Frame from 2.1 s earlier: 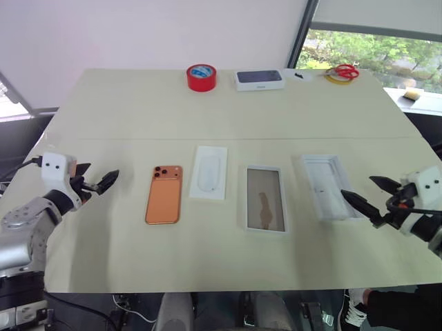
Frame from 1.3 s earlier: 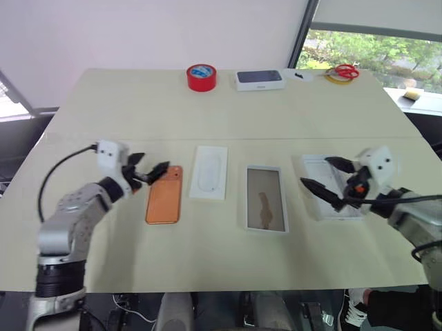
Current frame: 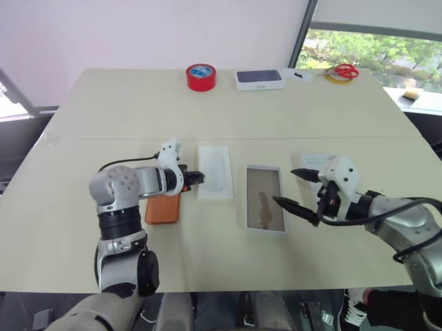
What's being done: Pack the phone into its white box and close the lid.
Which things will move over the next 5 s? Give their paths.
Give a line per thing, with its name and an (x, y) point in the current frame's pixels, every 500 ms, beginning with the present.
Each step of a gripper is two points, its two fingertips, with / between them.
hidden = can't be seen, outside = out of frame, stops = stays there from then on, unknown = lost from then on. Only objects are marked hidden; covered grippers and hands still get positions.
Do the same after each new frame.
white insert tray: (215, 172) (213, 170) (205, 157) (200, 147) (218, 161) (229, 174) (235, 181) (234, 181) (229, 178) stops
white box base with brown interior: (266, 199) (266, 199) (258, 195) (241, 186) (231, 179) stops
left gripper: (204, 176)/(203, 181) (203, 171)/(201, 174) (194, 158)/(192, 161) (189, 149)/(187, 152) (207, 163)/(205, 165) (212, 166)/(209, 170) (203, 164)/(196, 166) (185, 193)/(169, 178) (184, 195)/(168, 179) (174, 192)/(162, 183) (154, 188)/(149, 191)
right gripper: (272, 197)/(290, 171) (267, 229)/(274, 207) (253, 233)/(255, 225) (248, 217)/(251, 206) (262, 196)/(267, 172) (263, 186)/(268, 169) (254, 170)/(256, 166) (227, 168)/(229, 165) (214, 165)/(215, 162) (207, 172)/(208, 169) (197, 188)/(198, 185)

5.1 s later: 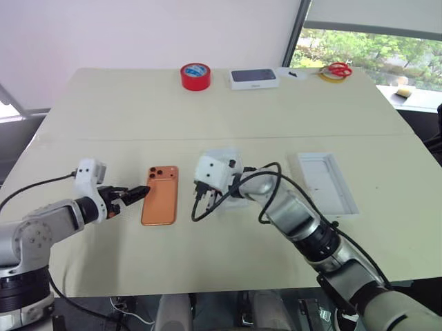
orange phone: (164, 194) (169, 195) (173, 194) (172, 193) (171, 190) (183, 182) (213, 175) (231, 172) (231, 176) (231, 177) (240, 181)
white insert tray: (229, 178) (229, 178) (229, 178) (229, 178) (229, 178) (229, 178) (229, 178) (229, 178) (229, 178) (230, 178) (240, 181)
white box base with brown interior: (231, 179) (231, 179) (231, 179) (231, 179) (231, 179) (231, 179) (231, 179) (231, 179) (231, 179) (232, 179) (240, 182)
left gripper: (150, 188)/(146, 193) (166, 191)/(159, 198) (182, 193)/(170, 201) (185, 194)/(174, 200) (177, 191)/(174, 195) (184, 184)/(182, 188) (215, 176)/(212, 179) (238, 168)/(231, 175) (231, 162)/(220, 171) (209, 166)/(206, 170) (221, 182)/(219, 184)
right gripper: (195, 191)/(196, 188) (189, 200)/(190, 196) (186, 202)/(187, 199) (185, 203)/(186, 200) (188, 193)/(188, 190) (209, 177)/(210, 174) (251, 180)/(251, 178) (276, 182)/(276, 180) (275, 181)/(276, 179) (267, 182)/(267, 179) (258, 186)/(259, 183)

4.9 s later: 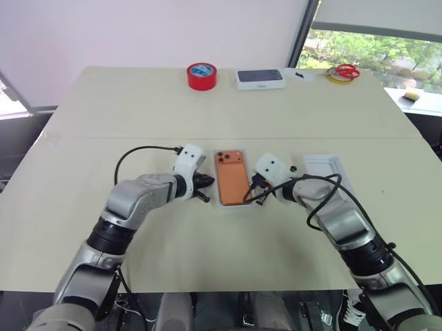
orange phone: (233, 178) (265, 192) (281, 204) (279, 203) (279, 203) (279, 203) (279, 203) (279, 203) hidden hidden hidden
white insert tray: (233, 178) (265, 192) (281, 204) (279, 204) (279, 204) (279, 204) (279, 204) (279, 204) hidden hidden hidden
white box base with brown interior: (233, 179) (265, 193) (281, 205) (280, 205) (280, 205) (280, 205) (280, 205) (280, 205) (280, 205) (280, 205) hidden
white box lid with orange phone picture: (331, 187) (331, 187) (331, 187) (331, 187) (332, 187) (327, 167) (278, 151) (236, 177) (260, 191) (279, 202) (280, 202)
left gripper: (215, 179)/(213, 182) (245, 192)/(243, 194) (257, 202)/(255, 204) (241, 197)/(240, 199) (240, 204)/(240, 208) (232, 201)/(232, 205) (218, 184)/(217, 187) (221, 178)/(221, 181) (248, 188)/(247, 191) (264, 194)/(263, 198) (243, 192)/(243, 194)
right gripper: (251, 183)/(252, 181) (282, 197)/(283, 194) (302, 209)/(306, 203) (311, 211)/(326, 191) (308, 196)/(315, 193) (306, 169)/(307, 172) (268, 153)/(269, 156) (235, 173)/(236, 175) (273, 172)/(275, 175) (305, 174)/(307, 177) (309, 186)/(311, 187)

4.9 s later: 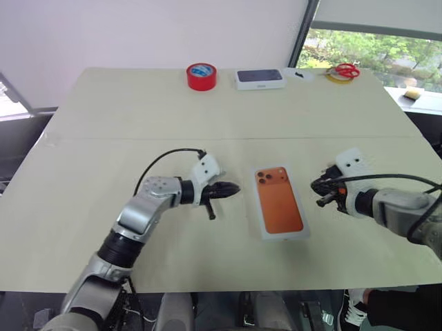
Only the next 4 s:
left gripper: (240, 188)/(240, 190) (256, 208)/(256, 210) (258, 204)/(258, 207) (260, 202)/(260, 205) (262, 201)/(261, 203) (262, 199)/(262, 201) (269, 192)/(268, 195) (248, 181)/(247, 184) (215, 161)/(213, 164)
right gripper: (311, 184)/(313, 185) (303, 191)/(305, 192) (304, 194)/(305, 194) (305, 195)/(306, 194) (306, 197)/(307, 195) (306, 203)/(308, 201) (297, 214)/(298, 212) (306, 202)/(307, 200) (325, 177)/(327, 175)

